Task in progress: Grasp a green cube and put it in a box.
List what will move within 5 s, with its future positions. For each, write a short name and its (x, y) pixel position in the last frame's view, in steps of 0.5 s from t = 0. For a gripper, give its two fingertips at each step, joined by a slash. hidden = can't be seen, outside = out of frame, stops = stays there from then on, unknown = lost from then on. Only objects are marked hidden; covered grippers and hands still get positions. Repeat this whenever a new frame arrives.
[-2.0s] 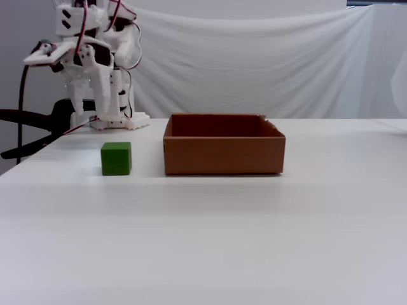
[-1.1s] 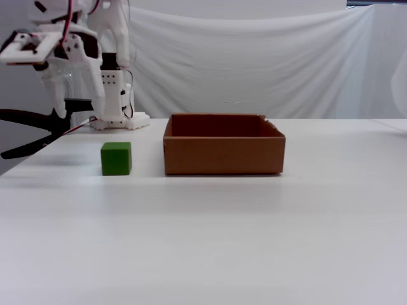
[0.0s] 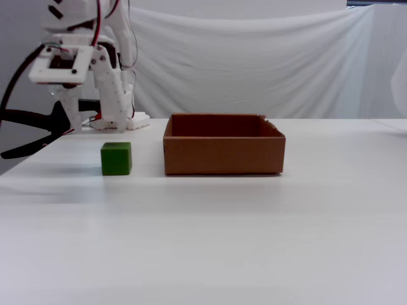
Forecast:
green cube: (116, 159) (116, 159) (116, 159) (116, 159) (116, 159) (117, 159) (119, 158) (118, 136) (149, 85) (189, 87) (200, 106)
white robot gripper: (79, 133)/(121, 132) (86, 141)/(130, 140) (93, 153)/(137, 152) (99, 158)/(142, 158) (99, 159)/(137, 159) (100, 159)/(135, 160) (102, 160)/(136, 161) (102, 140)/(136, 141) (135, 88)/(168, 87) (175, 91)/(205, 90) (185, 109)/(214, 108)

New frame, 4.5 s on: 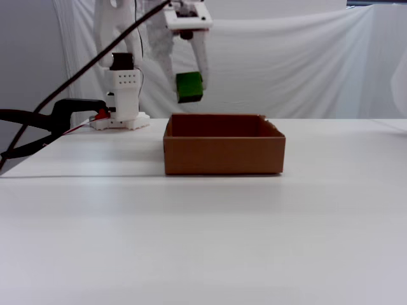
green cube: (189, 87) (200, 106) (211, 125) (213, 135) (210, 138) stops
white robot gripper: (175, 91)/(205, 90) (185, 109)/(214, 108) (196, 126)/(224, 127) (196, 130)/(224, 131) (188, 125)/(219, 126) (157, 126)/(184, 125) (119, 128)/(142, 126) (88, 130)/(106, 128) stops

